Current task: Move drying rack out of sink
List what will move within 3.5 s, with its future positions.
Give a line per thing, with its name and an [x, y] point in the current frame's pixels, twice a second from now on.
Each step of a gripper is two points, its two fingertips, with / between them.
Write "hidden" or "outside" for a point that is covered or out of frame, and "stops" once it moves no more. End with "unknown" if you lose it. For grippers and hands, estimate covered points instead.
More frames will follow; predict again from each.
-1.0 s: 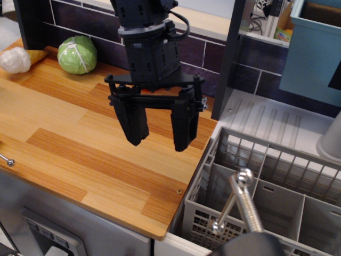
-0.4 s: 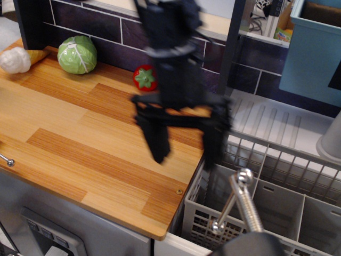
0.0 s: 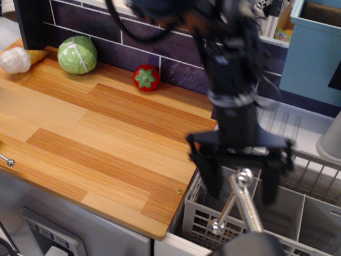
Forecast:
gray plastic drying rack: [289, 212] [289, 212] [289, 212] [283, 177] [258, 133] [190, 117] [121, 100] [120, 131]
black robot gripper: [215, 196]/[269, 204] [229, 219]/[281, 229] [251, 225]/[263, 228] [240, 177]/[252, 179] [205, 116]/[217, 118] [132, 98]/[144, 100] [59, 80]/[70, 82] [58, 82]/[69, 84]

